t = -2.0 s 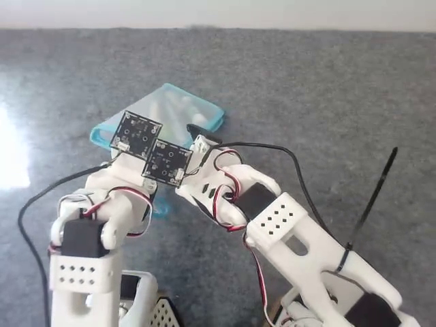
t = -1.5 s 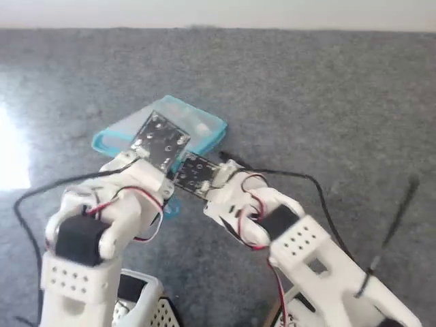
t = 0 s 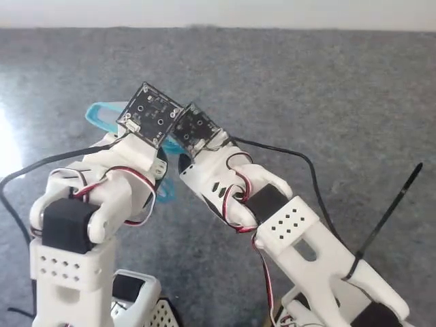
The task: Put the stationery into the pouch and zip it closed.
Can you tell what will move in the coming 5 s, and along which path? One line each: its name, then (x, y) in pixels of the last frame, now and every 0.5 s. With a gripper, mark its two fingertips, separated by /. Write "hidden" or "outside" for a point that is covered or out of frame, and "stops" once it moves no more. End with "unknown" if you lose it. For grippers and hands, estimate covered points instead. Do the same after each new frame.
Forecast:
translucent blue-trimmed zipper pouch: (151, 133) (153, 134) (155, 135) (157, 136) (155, 142) (151, 147) (150, 150) (149, 151) (150, 151) (145, 151) (144, 151)
left gripper: (146, 149)/(151, 152) (148, 149)/(152, 152) (150, 150)/(154, 153) (151, 150)/(155, 153) (155, 163)/(160, 166) (160, 173)/(164, 176) (156, 171)/(160, 174) (154, 170)/(158, 173) (151, 169)/(155, 171) (136, 166)/(140, 168) (133, 165)/(137, 168)
right gripper: (193, 136)/(181, 157) (199, 125)/(183, 152) (206, 114)/(185, 147) (205, 126)/(185, 154) (207, 129)/(185, 156) (210, 126)/(185, 152) (208, 131)/(185, 155) (198, 139)/(183, 158) (192, 155)/(185, 163) (198, 156)/(193, 161) (187, 165)/(183, 171)

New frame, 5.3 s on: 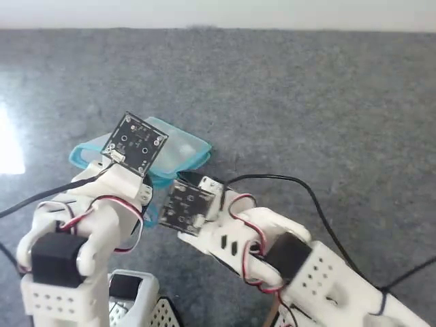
translucent blue-trimmed zipper pouch: (144, 151) (144, 151) (139, 149) (144, 146) (152, 143) (161, 141) (163, 141) (160, 134) (159, 126) stops
left gripper: (133, 165)/(137, 168) (134, 166)/(138, 168) (125, 163)/(129, 165) (142, 156)/(146, 159) (165, 149)/(169, 151) (174, 143)/(178, 145) (175, 142)/(180, 144) (161, 141)/(165, 144) (144, 139)/(149, 142) (155, 141)/(159, 143) (157, 140)/(161, 143)
right gripper: (177, 173)/(174, 179) (171, 169)/(168, 175) (165, 166)/(162, 172) (186, 160)/(177, 171) (213, 153)/(198, 172) (220, 148)/(202, 169) (207, 152)/(197, 169) (204, 162)/(200, 170) (207, 165)/(202, 171) (195, 161)/(189, 171) (190, 156)/(180, 175)

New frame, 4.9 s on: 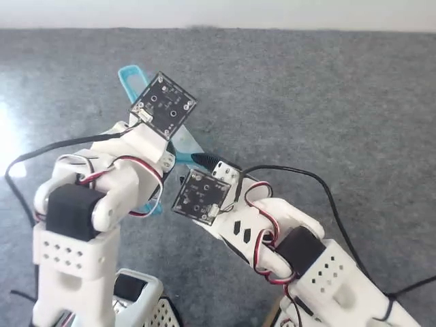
translucent blue-trimmed zipper pouch: (161, 128) (158, 127) (152, 123) (147, 118) (147, 110) (158, 106) (174, 97) (190, 97) (195, 117) (198, 134) (199, 140)
left gripper: (157, 142)/(161, 144) (157, 136)/(161, 138) (149, 132)/(153, 135) (140, 128)/(144, 131) (132, 123)/(136, 125) (142, 108)/(146, 109) (182, 87)/(185, 89) (194, 64)/(198, 67) (193, 115)/(197, 118) (189, 155)/(193, 158) (187, 167)/(191, 170)
right gripper: (191, 155)/(180, 178) (185, 157)/(179, 166) (182, 150)/(177, 157) (179, 144)/(175, 149) (179, 142)/(175, 147) (202, 150)/(198, 155) (262, 157)/(258, 161) (262, 165)/(258, 169) (280, 152)/(266, 165) (285, 146)/(259, 171) (274, 142)/(242, 175)

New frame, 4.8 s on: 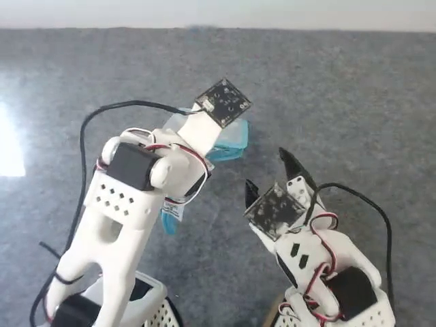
translucent blue-trimmed zipper pouch: (199, 140) (199, 140) (198, 140) (196, 139) (195, 138) (194, 138) (193, 138) (181, 128) (178, 128) stops
left gripper: (187, 167)/(191, 170) (187, 167)/(191, 170) (184, 167)/(189, 170) (181, 168)/(185, 171) (177, 168)/(182, 171) (176, 169)/(180, 172) (174, 170)/(178, 172) (152, 157)/(157, 160) (151, 155)/(155, 158) (150, 156)/(154, 158) (145, 156)/(149, 158)
right gripper: (280, 147)/(247, 179) (264, 134)/(235, 169) (254, 128)/(226, 164) (247, 126)/(220, 161) (240, 126)/(215, 158) (231, 135)/(214, 156) (222, 145)/(214, 154) (220, 154)/(215, 159) (215, 144)/(207, 156) (211, 140)/(199, 158) (205, 138)/(191, 158)

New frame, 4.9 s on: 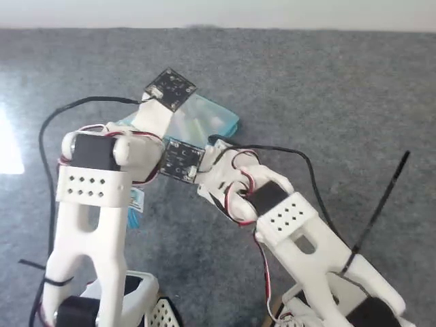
translucent blue-trimmed zipper pouch: (176, 128) (170, 125) (169, 120) (167, 119) (180, 126) (178, 131) (175, 163) (173, 202) (170, 201) stops
left gripper: (147, 156)/(151, 159) (136, 154)/(140, 157) (133, 146)/(137, 149) (132, 144)/(136, 146) (182, 144)/(186, 147) (186, 142)/(190, 145) (192, 170)/(196, 173) (202, 205)/(206, 208) (196, 210)/(200, 213) stops
right gripper: (208, 138)/(193, 161) (189, 139)/(183, 146) (187, 139)/(183, 144) (189, 138)/(185, 144) (234, 133)/(213, 160) (259, 120)/(228, 156) (256, 129)/(228, 172) (249, 144)/(225, 193) (235, 150)/(213, 201) (228, 176)/(216, 223) (220, 176)/(213, 217)

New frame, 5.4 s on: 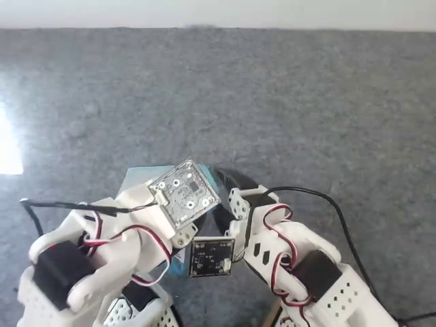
translucent blue-trimmed zipper pouch: (168, 199) (168, 197) (173, 200) (176, 201) (176, 201) (177, 201) (177, 201) (171, 198) (168, 188) (153, 176) (155, 174)
left gripper: (198, 208)/(202, 212) (198, 214)/(201, 221) (202, 217)/(208, 230) (204, 218)/(212, 233) (206, 219)/(213, 232) (207, 220)/(214, 231) (207, 220)/(213, 229) (205, 218)/(208, 223) (173, 197)/(177, 201) (146, 186)/(151, 189) (156, 187)/(161, 191)
right gripper: (213, 168)/(208, 204) (213, 172)/(206, 206) (225, 174)/(214, 206) (233, 176)/(219, 205) (235, 172)/(219, 213) (236, 167)/(217, 225) (215, 182)/(205, 221) (204, 205)/(202, 214) (207, 196)/(205, 203) (212, 202)/(208, 211) (206, 181)/(200, 218)

